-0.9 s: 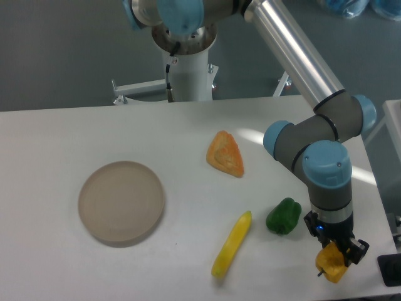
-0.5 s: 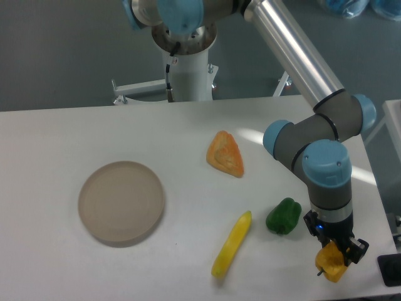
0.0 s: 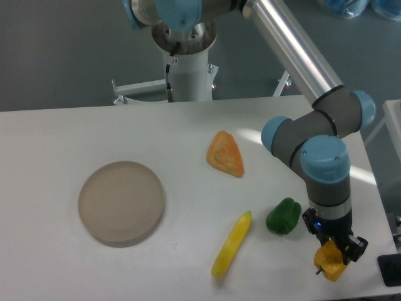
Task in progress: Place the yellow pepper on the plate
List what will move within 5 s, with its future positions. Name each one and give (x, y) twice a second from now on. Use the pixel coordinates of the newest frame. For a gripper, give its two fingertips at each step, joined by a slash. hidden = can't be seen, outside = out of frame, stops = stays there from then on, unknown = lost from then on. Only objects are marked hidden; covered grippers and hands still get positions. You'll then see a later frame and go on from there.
yellow pepper: (331, 258) (317, 236) (280, 205) (222, 189) (163, 192) (134, 194) (132, 196) stops
gripper: (349, 263)/(330, 251) (343, 247)/(324, 235) (300, 200)/(281, 191) (226, 185)/(207, 180) (160, 192)/(142, 187) (145, 191)/(128, 186) (144, 195)/(127, 190) (144, 195)/(127, 190) (147, 197)/(125, 190) (151, 195)/(120, 186) (211, 189)/(177, 181)

